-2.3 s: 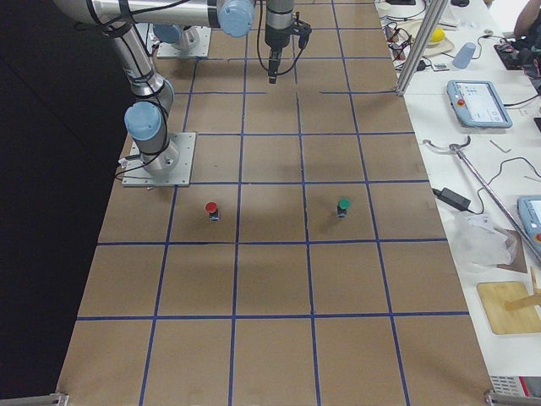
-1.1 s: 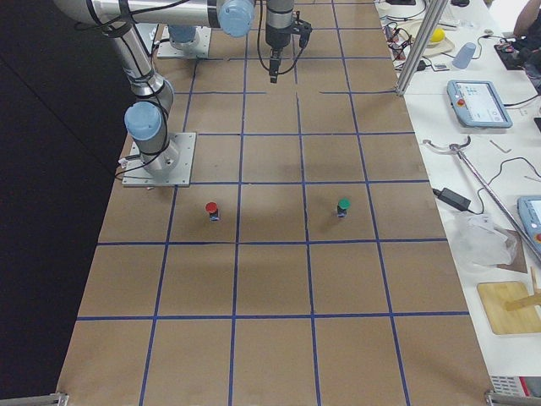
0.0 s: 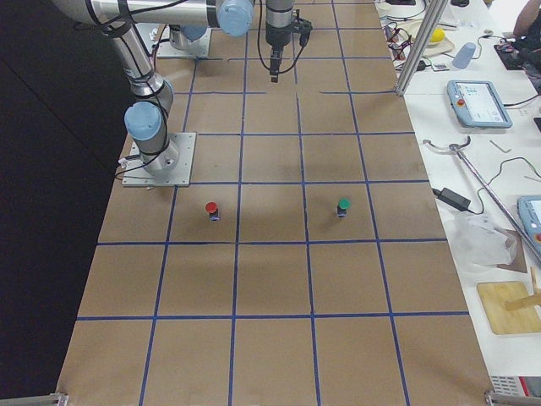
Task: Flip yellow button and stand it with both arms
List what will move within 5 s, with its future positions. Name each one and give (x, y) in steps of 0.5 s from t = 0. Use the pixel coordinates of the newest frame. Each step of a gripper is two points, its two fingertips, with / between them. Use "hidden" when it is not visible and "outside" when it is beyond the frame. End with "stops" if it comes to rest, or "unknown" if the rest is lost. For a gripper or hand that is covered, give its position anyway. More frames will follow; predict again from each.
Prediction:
black robot gripper: (275, 81)/(275, 78) (273, 81)/(273, 77) (273, 81)/(273, 77) (274, 77)/(274, 73) (276, 67)/(276, 64) (277, 58)/(277, 54) (277, 49)/(277, 45) (276, 41)/(276, 37) (275, 35)/(275, 30) (274, 30)/(274, 26) (272, 25)/(272, 22)

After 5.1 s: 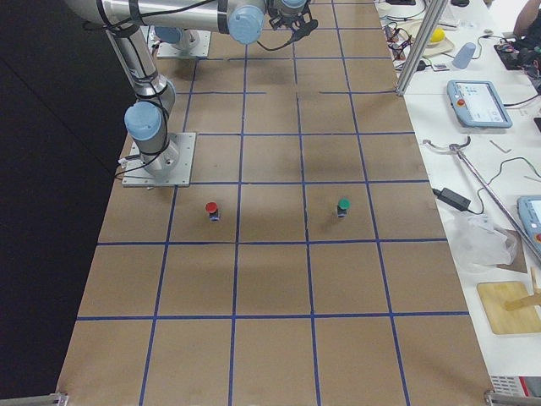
yellow push button: hidden hidden hidden (280, 30) (283, 54) (279, 96) (276, 138) (279, 170) (282, 201) (284, 207) (285, 208)
black robot gripper: (272, 25)/(272, 21) (274, 25)/(274, 21) (275, 25)/(275, 22) (279, 33)/(279, 29) (282, 57)/(282, 54) (279, 99)/(279, 95) (277, 139)/(277, 136) (280, 172)/(280, 169) (283, 203)/(283, 199) (284, 209)/(284, 206) (284, 211)/(284, 207)

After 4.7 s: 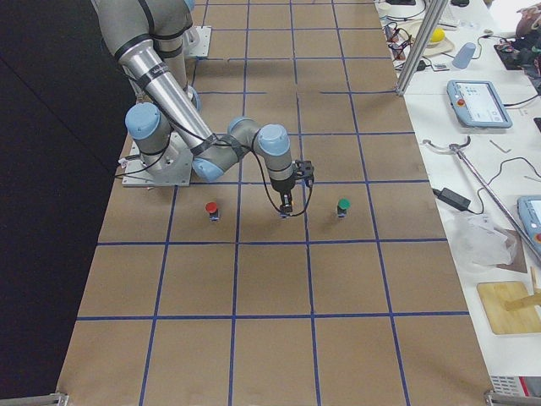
black robot gripper: (285, 211)/(285, 208) (284, 211)/(284, 207) (283, 211)/(284, 205) (282, 211)/(283, 204) (279, 211)/(280, 204) (277, 211)/(278, 205) (279, 175)/(279, 169) (281, 134)/(281, 130) (276, 113)/(276, 109) (270, 93)/(270, 89) (265, 74)/(265, 71)

